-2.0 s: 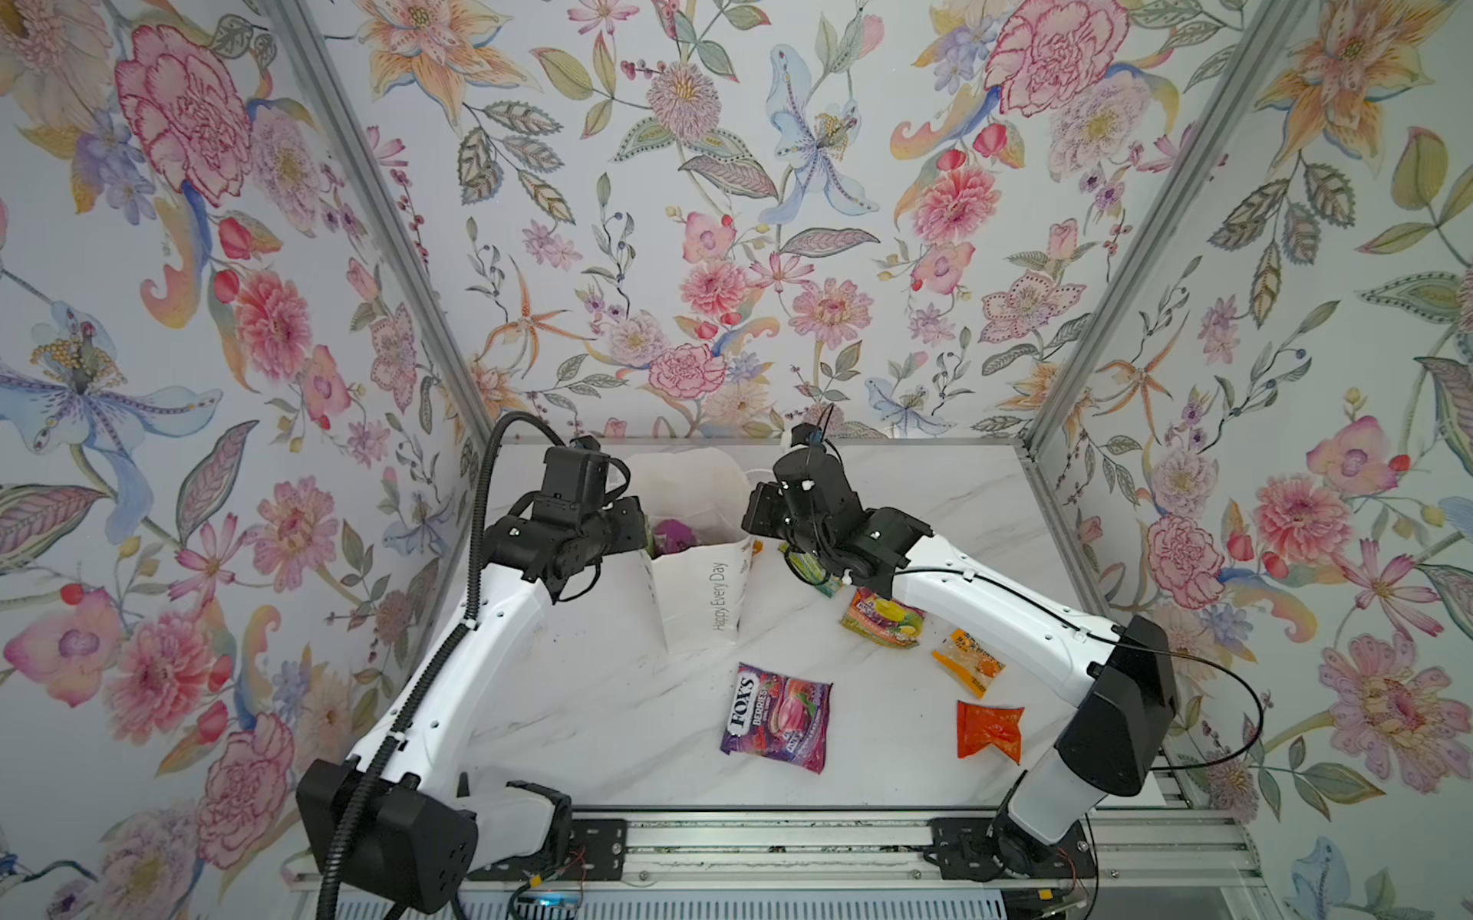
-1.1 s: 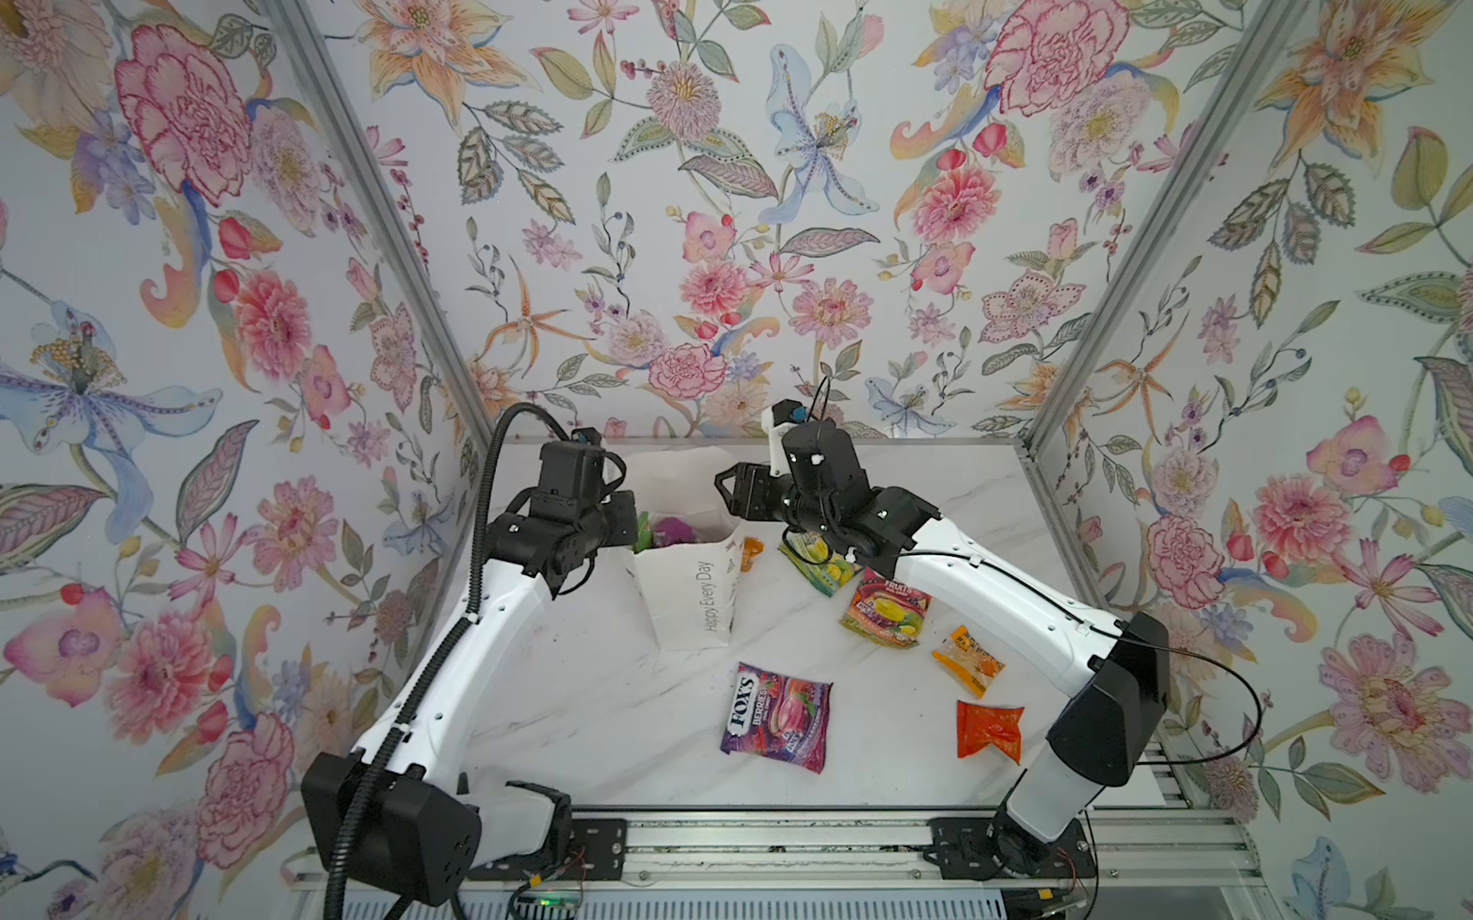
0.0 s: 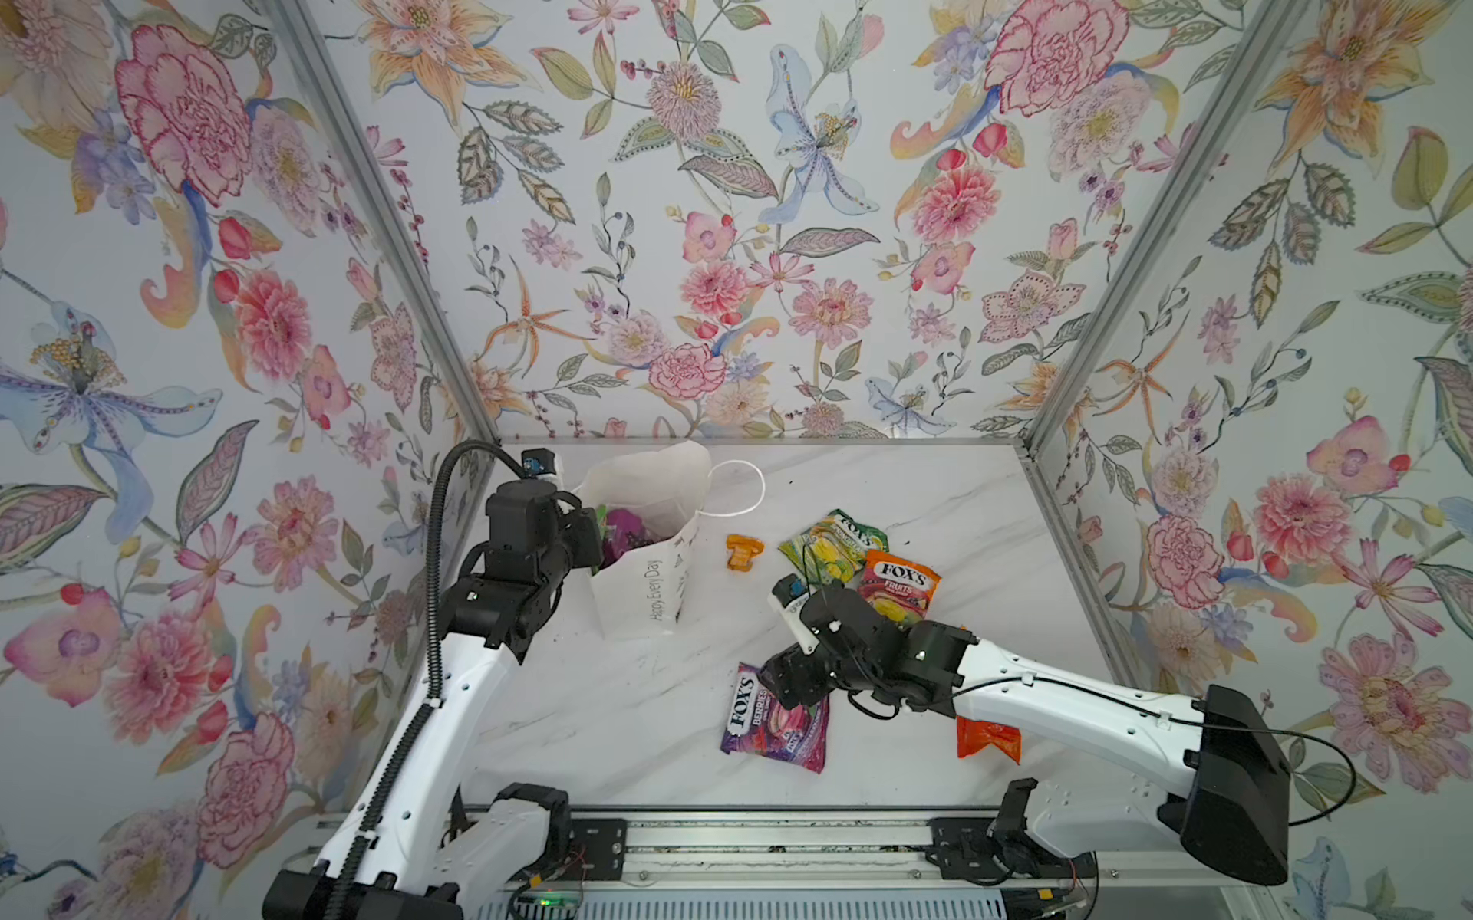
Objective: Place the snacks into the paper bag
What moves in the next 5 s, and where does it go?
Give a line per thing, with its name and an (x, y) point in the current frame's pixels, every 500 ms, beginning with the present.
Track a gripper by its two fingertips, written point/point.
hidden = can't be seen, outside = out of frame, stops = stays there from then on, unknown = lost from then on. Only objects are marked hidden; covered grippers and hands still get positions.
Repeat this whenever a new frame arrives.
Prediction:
white paper bag: (644, 538) (642, 538) (642, 538) (641, 538) (639, 538) (638, 538) (638, 538) (649, 540) (669, 544) (679, 545) (684, 545)
purple Fox's candy packet: (776, 715) (776, 715) (801, 705) (808, 693) (810, 688) (810, 688) (808, 689) (811, 654) (817, 594) (834, 541) (858, 491)
robot's left gripper: (581, 516)/(581, 516) (578, 518)/(578, 518) (577, 520)/(577, 520) (580, 524)/(580, 524) (577, 531)/(577, 531) (576, 532)/(576, 532) (575, 529)/(575, 529) (585, 524)/(585, 524) (615, 503)/(615, 503) (625, 495)/(625, 495) (626, 492)/(627, 492)
robot's right gripper: (760, 676)/(800, 650) (750, 761)/(779, 706) (750, 692)/(790, 648) (760, 649)/(806, 618) (791, 640)/(823, 605) (794, 663)/(816, 636) (809, 662)/(816, 655) (822, 639)/(823, 639) (841, 571)/(842, 571) (849, 538)/(850, 538) (880, 492)/(881, 492)

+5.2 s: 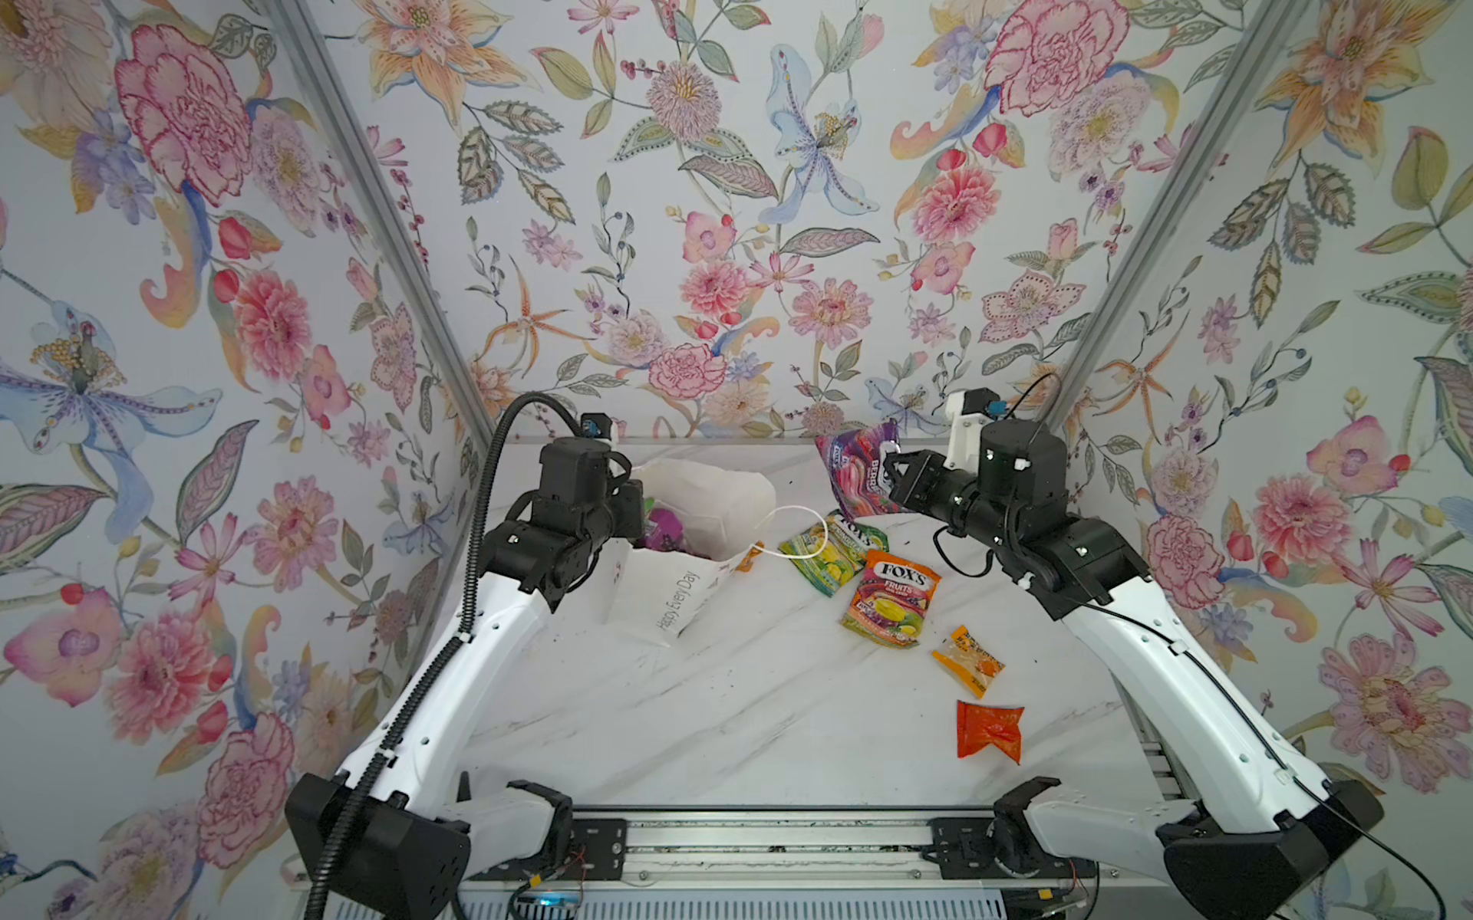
purple Fox's candy packet: (868, 472) (795, 441) (726, 476) (695, 517) (686, 527) (670, 538) (667, 545) (675, 541) (686, 537) stops
robot's right gripper: (886, 460)/(887, 461) (815, 420)/(816, 420) (737, 466)/(738, 466) (702, 508)/(703, 508) (689, 517)/(690, 517) (671, 532)/(672, 532) (659, 534)/(661, 534) (684, 522)/(685, 522) (680, 506)/(681, 507) (683, 516)/(684, 517) (691, 521)/(696, 523)

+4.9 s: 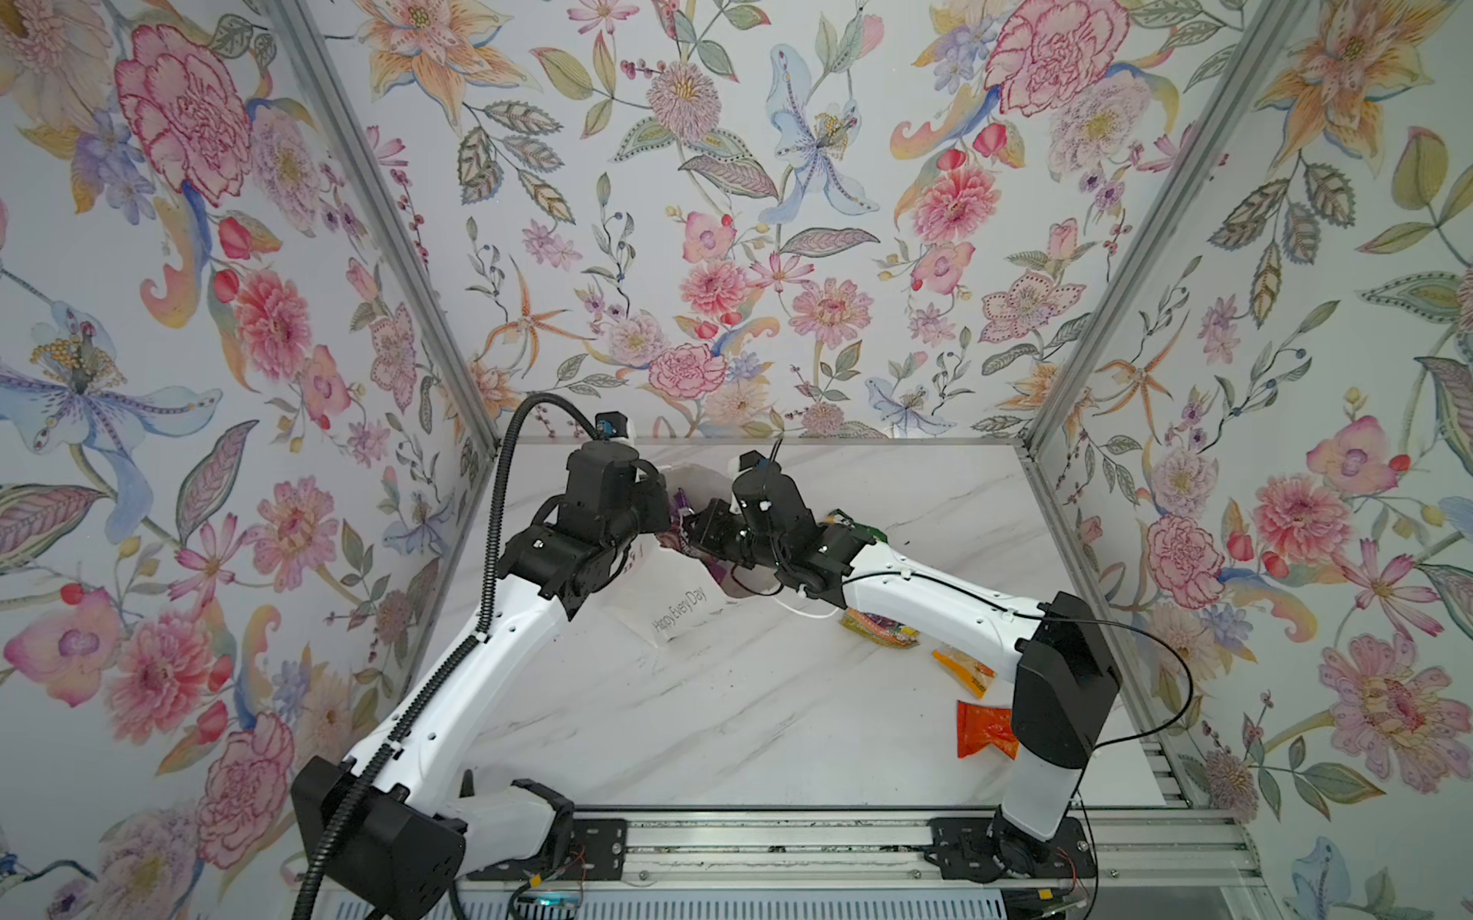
white paper bag: (688, 554) (688, 554) (677, 552) (662, 552) stops
purple Fox's candy packet: (686, 545) (695, 559) (680, 557) (661, 555) stops
orange Fox's candy packet: (891, 600) (891, 600) (891, 600) (891, 600) (891, 600) (891, 600) (878, 609) (852, 623) stops
robot's left gripper: (654, 484)/(654, 484) (649, 485)/(649, 485) (623, 490)/(623, 490) (585, 507)/(585, 507) stops
robot's right gripper: (685, 522)/(686, 523) (684, 503)/(711, 509) (728, 483)/(759, 483) (829, 513)/(863, 518) (888, 546)/(933, 558) (883, 533)/(927, 544) (880, 569)/(924, 579) (843, 622)/(890, 625) (876, 612)/(916, 626) (862, 626)/(889, 640) (862, 632)/(868, 635)

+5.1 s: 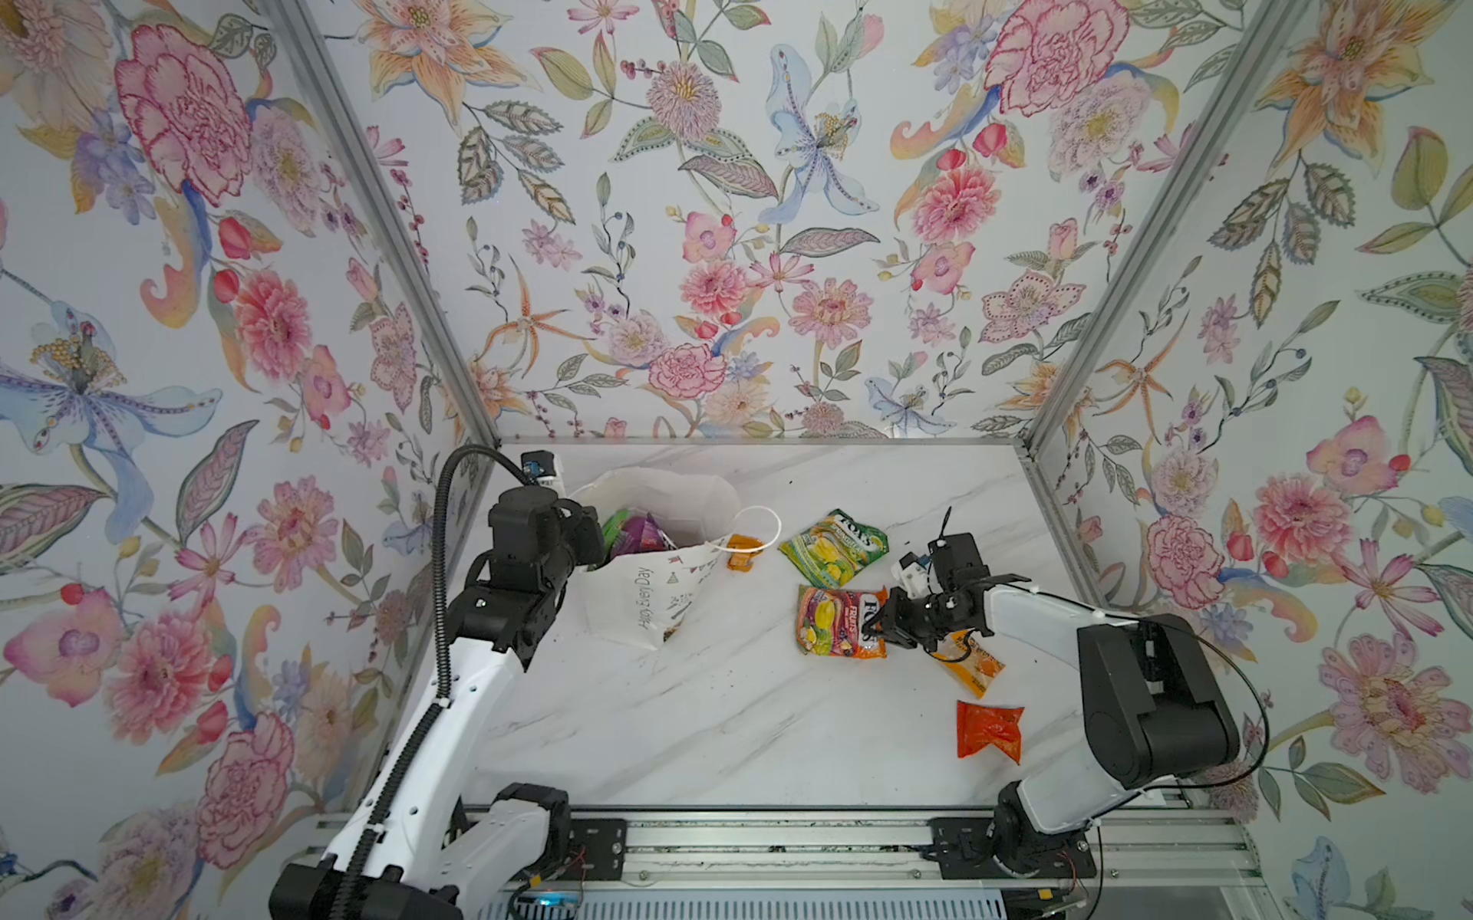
orange Fox's candy packet: (842, 621) (846, 609) (866, 574) (865, 501) (833, 439) (751, 455) (701, 476) (676, 481) (665, 483) (659, 493) (651, 504)
robot's right gripper: (863, 631)/(866, 633) (863, 615)/(864, 615) (869, 584)/(869, 585) (871, 493)/(871, 493) (833, 431)/(834, 431) (750, 448)/(751, 449) (696, 473)/(696, 473) (670, 479)/(671, 479) (662, 473)/(663, 473) (653, 487)/(654, 487) (640, 495)/(641, 495)

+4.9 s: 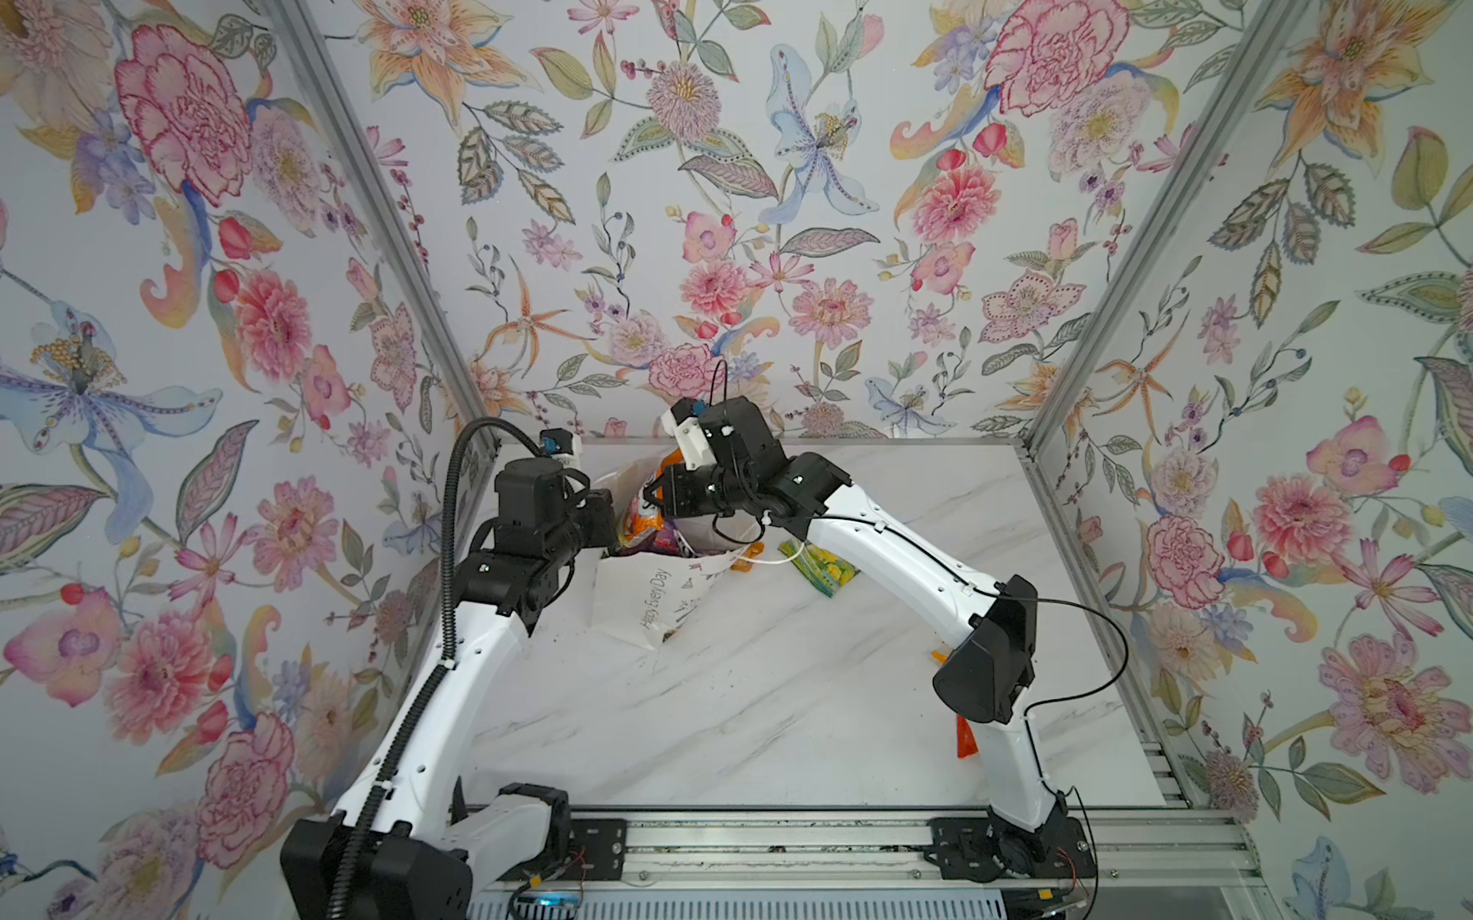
robot's right gripper: (644, 494)/(645, 494) (632, 507)/(633, 507) (639, 512)/(640, 512) (630, 514)/(632, 514) (625, 518)/(650, 514) (644, 494)/(674, 488) (657, 490)/(694, 482) (782, 461)/(830, 460) (812, 490)/(864, 490) (810, 504)/(859, 505) (813, 527)/(859, 527)

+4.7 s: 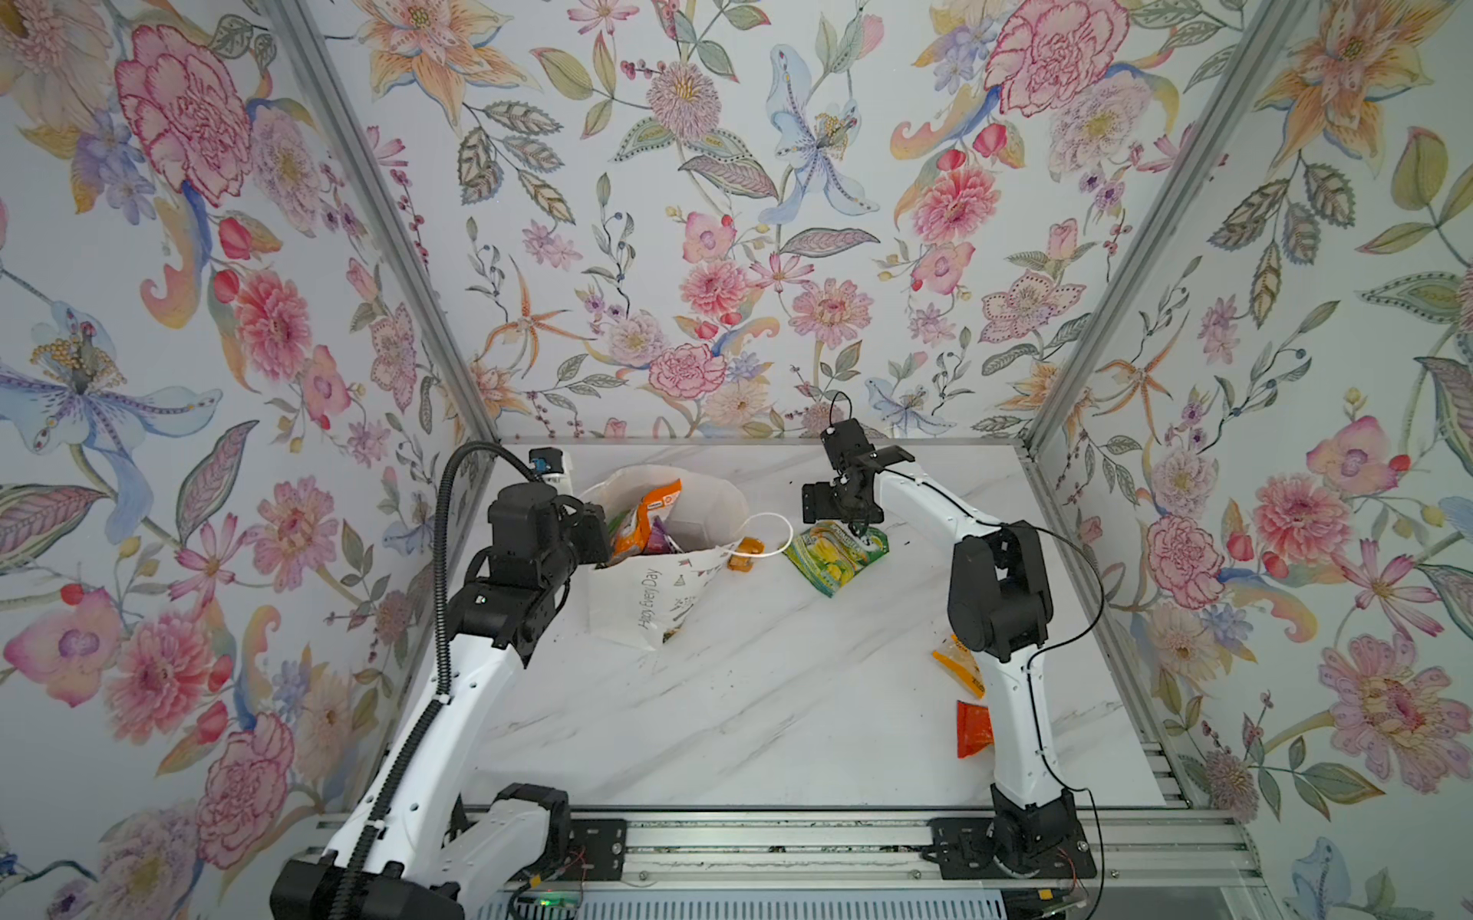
green Fox's candy packet: (833, 550) (835, 552) (833, 593) (814, 634) (813, 637) (813, 637) (814, 636) (820, 636) (830, 623) (842, 582) (857, 517)
robot's right gripper: (808, 513)/(856, 514) (816, 539)/(863, 539) (821, 584)/(868, 590) (806, 626)/(852, 629) (832, 583)/(875, 579) (824, 619)/(859, 610) (824, 626)/(841, 624) (835, 628)/(837, 628) (852, 623)/(854, 623) (857, 573)/(858, 574) (872, 519)/(873, 520)

